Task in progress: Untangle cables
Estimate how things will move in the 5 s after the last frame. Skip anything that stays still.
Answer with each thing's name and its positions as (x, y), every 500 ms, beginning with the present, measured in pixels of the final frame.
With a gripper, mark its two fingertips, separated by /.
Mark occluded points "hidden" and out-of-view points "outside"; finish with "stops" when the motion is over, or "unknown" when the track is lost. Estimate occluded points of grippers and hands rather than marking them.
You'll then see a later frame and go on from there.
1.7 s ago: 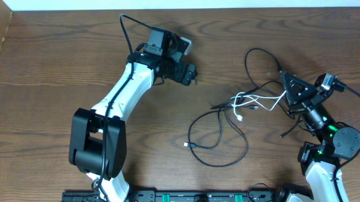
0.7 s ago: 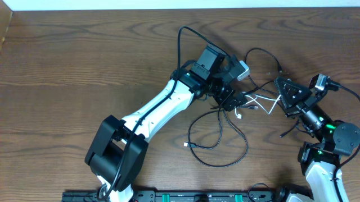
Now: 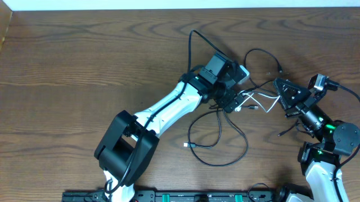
white cable: (254, 99) (247, 88) (220, 83) (212, 86) (228, 82) (236, 77) (243, 81) (249, 86) (255, 86) (261, 87) (263, 88)
black USB cable: (219, 133) (217, 126) (209, 116) (209, 116) (227, 116) (239, 114) (246, 120) (252, 126) (257, 129) (262, 132) (261, 134)
thin black cable: (264, 88) (260, 79) (250, 69) (249, 65) (255, 63) (257, 62) (259, 64) (261, 65) (263, 66) stops
left gripper: (233, 108)/(238, 103) (224, 97)/(228, 92) (204, 86)/(208, 82) (202, 85)/(205, 82) (215, 84)/(218, 80) (221, 81)/(224, 78) (229, 87)/(232, 83) (236, 92)/(239, 88) (240, 95)/(243, 91) (245, 98)/(248, 94) (244, 103)/(247, 99)
right gripper: (274, 81)/(276, 79) (273, 82)/(275, 80) (276, 80)/(279, 78) (270, 88)/(275, 79) (252, 102)/(255, 88) (249, 104)/(249, 90) (257, 98)/(255, 84) (262, 91)/(263, 77) (267, 83)/(271, 70) (272, 74)/(277, 64) (276, 67)/(279, 62)

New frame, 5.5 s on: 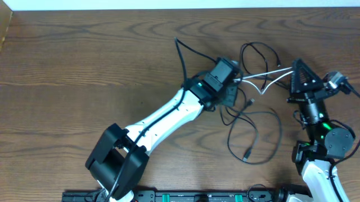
white cable: (259, 79) (261, 68) (269, 71) (275, 78) (274, 79) (273, 79) (272, 79) (270, 76) (265, 71) (261, 70) (269, 71)
black USB cable: (250, 129) (211, 115) (194, 104) (192, 98) (192, 98) (191, 100) (189, 101) (183, 103) (172, 102) (162, 102) (157, 102)
thin black cable: (260, 66) (255, 66) (258, 69) (263, 72) (263, 72) (263, 72) (263, 72) (261, 73) (247, 69) (233, 64) (226, 60)
left gripper: (230, 100)/(233, 97) (202, 86)/(206, 82) (186, 80)/(191, 77) (192, 85)/(200, 79) (216, 94)/(225, 83) (224, 97)/(233, 88) (229, 98)/(236, 91) (221, 93)/(226, 89) (199, 84)/(202, 80) (181, 78)/(184, 75) (174, 77)/(177, 74)
right gripper: (295, 62)/(299, 59) (320, 62)/(323, 61) (334, 62)/(337, 62) (337, 63)/(340, 62) (333, 63)/(337, 62) (330, 64)/(333, 63) (327, 64)/(330, 63) (326, 64)/(329, 63) (327, 65)/(331, 63) (333, 65)/(336, 64) (350, 70)/(353, 68)

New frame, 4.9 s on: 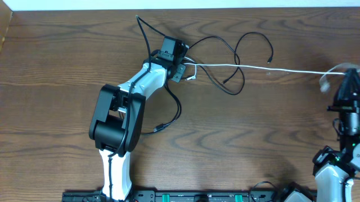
white cable: (270, 70) (254, 71) (200, 56) (214, 56) (242, 58) (255, 63) (265, 69) (272, 75) (273, 75) (273, 73) (272, 72)
black USB cable: (160, 102) (148, 102) (139, 101) (152, 98) (174, 98) (189, 104) (197, 108) (205, 112) (206, 114) (205, 115) (204, 116)
thin black cable: (229, 62) (212, 55) (190, 45) (204, 45) (228, 52) (240, 50) (248, 52) (254, 57) (255, 59) stops
left gripper: (177, 77)/(181, 74) (161, 75)/(164, 71) (144, 72)/(147, 69) (169, 77)/(172, 74) (202, 88)/(206, 85) (222, 92)/(226, 88) (234, 100)/(238, 96) (243, 108)/(246, 104) (241, 106)/(245, 103) (237, 102)/(240, 99) (233, 98)/(236, 95)
right gripper: (350, 70)/(353, 68) outside outside outside (272, 94)/(278, 82) (263, 88)/(266, 83) (265, 83)/(267, 80) (266, 82)/(269, 79) (267, 81)/(270, 78) (269, 79)/(272, 76) (270, 77)/(273, 75)

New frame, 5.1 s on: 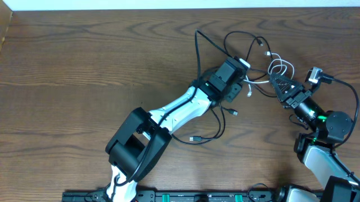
white cable: (272, 72) (271, 75) (275, 73) (269, 72) (265, 74) (270, 77) (283, 75) (296, 72) (324, 79) hidden hidden
black USB cable: (204, 117) (202, 119) (200, 119) (177, 114) (151, 102) (143, 103) (141, 103) stops
thin black cable: (253, 61) (253, 63) (253, 64) (241, 76) (225, 84) (221, 82) (219, 81) (218, 80) (220, 80) stops
left gripper: (232, 97)/(235, 94) (225, 93)/(229, 90) (220, 91)/(224, 88) (189, 80)/(192, 77) (170, 76)/(174, 72) (160, 74)/(164, 71) (158, 74)/(161, 71) (156, 74)/(159, 71) (160, 75)/(164, 71) stops
right gripper: (271, 77)/(273, 75) (279, 74)/(281, 71) (288, 69)/(291, 67) (292, 66)/(295, 64) (293, 66)/(296, 63) (296, 64)/(299, 62) (301, 61)/(305, 59) (308, 59)/(311, 56) outside outside outside

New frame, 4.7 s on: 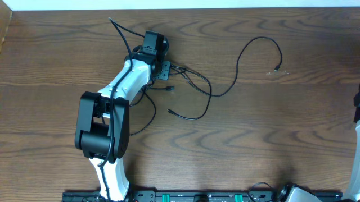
white cable: hidden (359, 109) (353, 114) (351, 109) (352, 106) (355, 105) (357, 100) hidden hidden hidden hidden
right gripper: outside outside (349, 106)/(352, 109) (344, 103)/(348, 108) (345, 106)/(350, 115) (341, 110)/(344, 126) (344, 108)/(344, 127) (350, 106)/(346, 125) outside outside (340, 108)/(350, 101)

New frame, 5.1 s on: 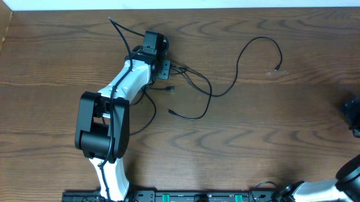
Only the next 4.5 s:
black USB cable: (140, 102) (140, 102) (145, 99) (153, 92) (155, 91) (156, 90) (158, 89) stops
thin black cable: (221, 80) (222, 80) (226, 80) (231, 77) (232, 76) (231, 75) stops
left gripper: (163, 75)/(166, 71) (163, 75)/(166, 71) (175, 74)/(178, 70) (191, 74)/(195, 71) (192, 78)/(195, 74) (183, 76)/(186, 73) (172, 74)/(176, 70) (164, 72)/(168, 68) (166, 73)/(170, 69) (167, 73)/(170, 70)
right gripper: (340, 108)/(350, 101) (313, 91)/(318, 80) (263, 92)/(262, 78) (238, 99)/(234, 83) (235, 102)/(229, 85) (233, 99)/(225, 82) (230, 94)/(220, 78) (228, 91)/(217, 76) stops

